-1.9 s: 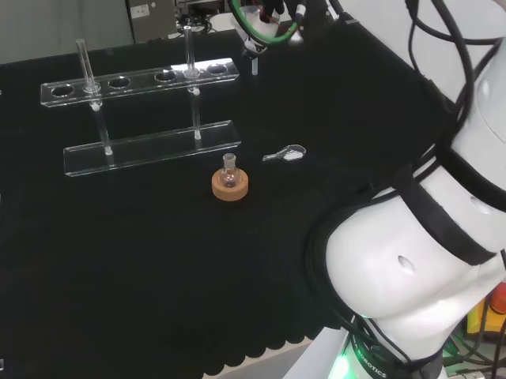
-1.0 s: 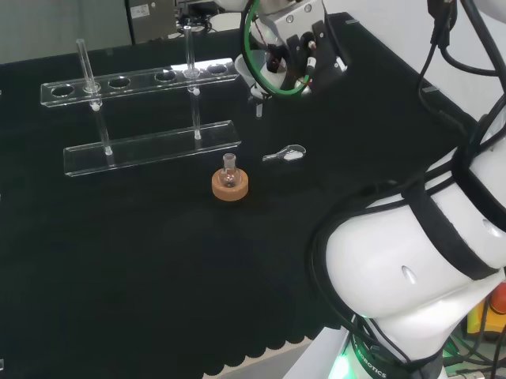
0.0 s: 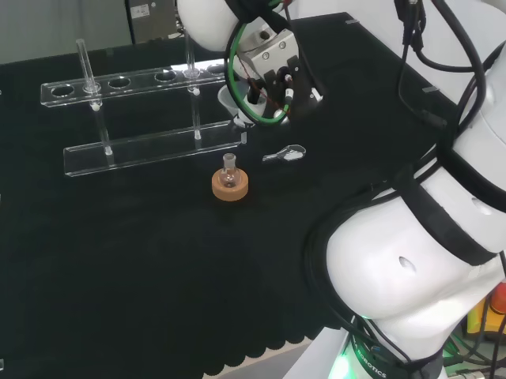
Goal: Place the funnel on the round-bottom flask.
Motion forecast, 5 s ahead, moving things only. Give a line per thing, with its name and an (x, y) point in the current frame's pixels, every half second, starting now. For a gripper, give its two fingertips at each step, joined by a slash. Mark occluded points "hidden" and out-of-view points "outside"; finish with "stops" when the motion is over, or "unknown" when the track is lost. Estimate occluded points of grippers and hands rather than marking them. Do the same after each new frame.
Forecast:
translucent plastic funnel: (241, 109) (235, 116) (231, 118) (226, 121) (225, 123) (225, 125) (225, 126) (225, 124) (228, 124) stops
robot gripper: (238, 128)/(250, 120) (232, 134)/(244, 127) (228, 136)/(240, 129) (223, 141)/(235, 133) (222, 143)/(234, 135) (222, 144)/(234, 136) stops

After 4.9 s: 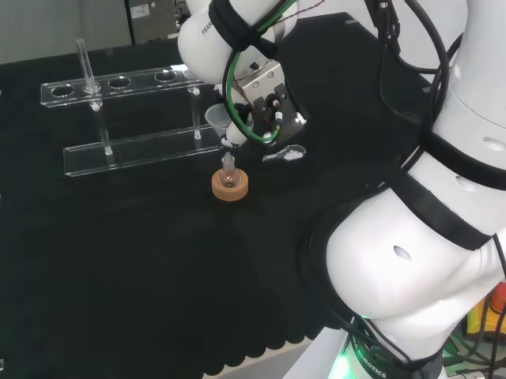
translucent plastic funnel: (229, 127) (230, 127) (231, 128) (229, 132) (232, 141) stops
robot gripper: (225, 147)/(236, 139) (226, 147)/(238, 139) (226, 148)/(238, 140) (224, 150)/(236, 143) (225, 152)/(238, 145) (227, 153)/(240, 145) (229, 153)/(241, 145) (226, 155)/(239, 146) stops

